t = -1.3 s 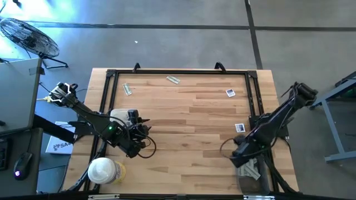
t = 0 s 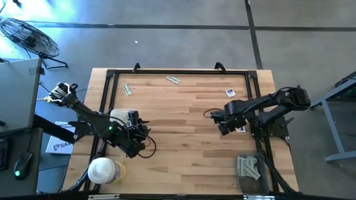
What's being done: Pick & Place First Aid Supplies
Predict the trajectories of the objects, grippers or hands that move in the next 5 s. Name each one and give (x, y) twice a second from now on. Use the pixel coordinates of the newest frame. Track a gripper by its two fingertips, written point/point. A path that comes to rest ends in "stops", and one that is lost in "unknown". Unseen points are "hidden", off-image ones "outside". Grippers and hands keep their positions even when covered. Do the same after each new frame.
square white wipe packet: (240, 128) hidden hidden hidden hidden hidden hidden (197, 128) (188, 145) (185, 152) (183, 151)
robot's left gripper: (150, 121)/(151, 128) (150, 121)/(151, 128) (150, 122)/(151, 128) (150, 122)/(151, 128) (149, 122)/(151, 129) (150, 122)/(151, 128) (150, 119)/(152, 126) (160, 133)/(160, 140) (175, 139)/(174, 147) (183, 147)/(179, 155) (185, 148)/(181, 156)
robot's right gripper: (235, 129)/(239, 127) (234, 132)/(238, 130) (238, 132)/(242, 130) (240, 134)/(244, 132) (238, 134)/(242, 132) (238, 132)/(240, 131) (236, 129)/(236, 129) (196, 133)/(196, 133) (188, 149)/(188, 149) (185, 158)/(185, 158) (184, 156)/(184, 156)

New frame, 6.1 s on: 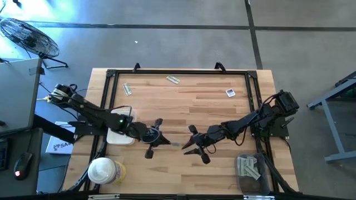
robot's left gripper: (171, 143)/(171, 143) (141, 129)/(141, 129) (120, 124)/(120, 124) (126, 123)/(126, 123) (131, 127)/(132, 131) (134, 120)/(136, 124) (142, 123)/(143, 128) (142, 123)/(144, 128) (143, 122)/(145, 127) stops
robot's right gripper: (184, 154)/(182, 150) (181, 145)/(180, 139) (180, 140)/(180, 134) (180, 137)/(180, 132) (180, 132)/(180, 127) (193, 105)/(197, 101) (217, 95)/(222, 95) (225, 93)/(230, 93) (225, 95)/(229, 96) (225, 96)/(225, 96) (214, 102)/(214, 102)

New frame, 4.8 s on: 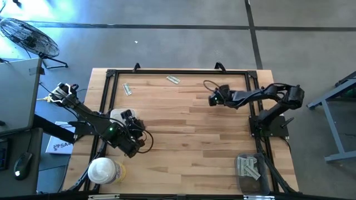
square white wipe packet: hidden hidden (201, 117) hidden hidden hidden hidden (177, 128) (176, 134) stops
robot's left gripper: (143, 121)/(145, 125) (144, 120)/(146, 125) (149, 122)/(151, 127) (149, 123)/(151, 128) (149, 123)/(151, 128) (149, 123)/(151, 128) (155, 127)/(156, 133) (161, 128)/(162, 134) (170, 127)/(171, 134) (174, 132)/(173, 140) (176, 139)/(174, 147)
robot's right gripper: (220, 98)/(221, 98) (206, 109)/(206, 109) (202, 121)/(202, 121) (187, 126)/(187, 126) (192, 126)/(193, 123) (194, 126)/(194, 123) (194, 123)/(194, 123) (183, 129)/(183, 129) (179, 137)/(179, 137) stops

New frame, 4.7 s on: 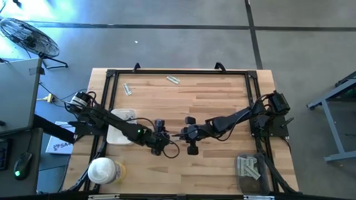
square white wipe packet: (175, 137) (175, 136) hidden hidden hidden hidden hidden hidden hidden hidden (129, 128)
robot's left gripper: (169, 132)/(168, 139) (176, 134)/(175, 142) (176, 136)/(176, 137) (167, 132)/(167, 132) (130, 126)/(130, 126) (125, 119)/(125, 119) (128, 119)/(129, 119) (123, 122)/(125, 125) (124, 124)/(125, 127) (140, 121)/(141, 125) (151, 109)/(152, 113)
robot's right gripper: (180, 139)/(180, 139) (179, 137)/(179, 137) (178, 138)/(178, 138) (175, 140)/(175, 136) (175, 138)/(176, 134) (175, 139)/(176, 134) (176, 140)/(175, 135) (175, 138)/(175, 133) (174, 133)/(175, 128) (175, 119)/(177, 115) (180, 90)/(182, 87)

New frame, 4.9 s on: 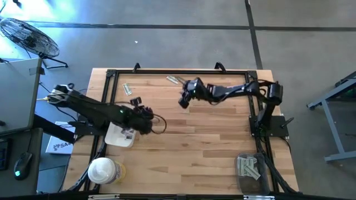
robot's left gripper: (148, 110)/(149, 113) (153, 109)/(154, 113) (153, 111)/(154, 114) (153, 111)/(154, 115) (153, 111)/(154, 115) stops
robot's right gripper: (179, 93)/(182, 90) (176, 83)/(178, 80) (171, 82)/(173, 80) (174, 83)/(176, 82) (177, 83)/(178, 81) (178, 82)/(177, 79) (183, 84)/(182, 81) (194, 95)/(194, 92) (198, 106)/(198, 103) (200, 110)/(199, 107) (193, 107)/(194, 104)

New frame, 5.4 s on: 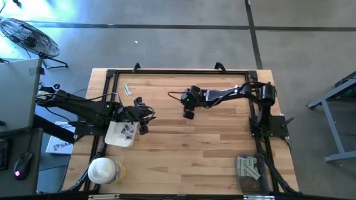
robot's right gripper: (185, 105)/(186, 101) (186, 103)/(187, 100) (188, 101)/(190, 98) (187, 103)/(187, 103) (190, 113)/(190, 113) (186, 116)/(186, 114) (182, 112)/(184, 107) (182, 112)/(183, 108) (183, 111)/(184, 107) stops

